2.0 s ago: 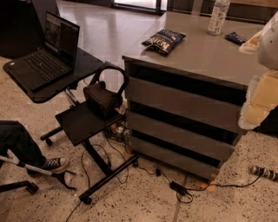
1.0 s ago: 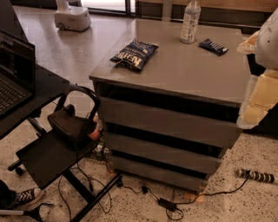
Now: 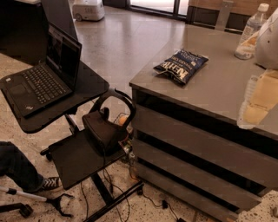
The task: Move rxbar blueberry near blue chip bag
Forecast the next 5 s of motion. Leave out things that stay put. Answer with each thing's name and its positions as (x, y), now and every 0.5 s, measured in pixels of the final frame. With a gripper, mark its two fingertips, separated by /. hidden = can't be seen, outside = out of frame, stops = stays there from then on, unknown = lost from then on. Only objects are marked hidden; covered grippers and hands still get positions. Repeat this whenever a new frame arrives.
blue RXBAR blueberry bar: hidden hidden (218, 67) (175, 68) (176, 72) (192, 76) stops
robot gripper with yellow fingers: (245, 126)/(238, 49) (245, 126)/(238, 49) (245, 126)/(238, 49) (245, 126)/(238, 49) (245, 126)/(239, 49) (245, 124)/(239, 48) (239, 101)/(242, 36) (229, 82)/(238, 29) (219, 73)/(232, 31) (210, 80)/(224, 46) (207, 82)/(222, 51)

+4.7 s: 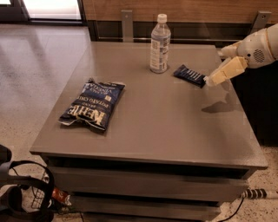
robot gripper with yellow fingers: (207, 82)/(222, 51) (205, 82)/(220, 51) (199, 80)/(216, 52) (194, 80)/(213, 56) (189, 85)/(211, 60) (188, 88)/(209, 65) (187, 85)/(205, 67) (188, 81)/(201, 68) (190, 77)/(197, 69) stops

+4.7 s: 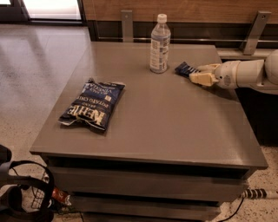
blue RXBAR blueberry bar: (192, 74) (192, 74) (195, 67) (199, 60) (201, 57) (202, 54) (197, 58) (184, 66) (166, 78) (154, 90) (152, 99)
robot gripper with yellow fingers: (190, 77)/(197, 69) (190, 77)/(197, 69) (194, 71)/(201, 63) (198, 65)/(205, 56) (200, 62)/(207, 52) (203, 60)/(209, 49) (197, 64)/(203, 52) (185, 72)/(191, 60) (167, 85)/(174, 72) (155, 97)/(162, 83) (152, 104)/(159, 91)

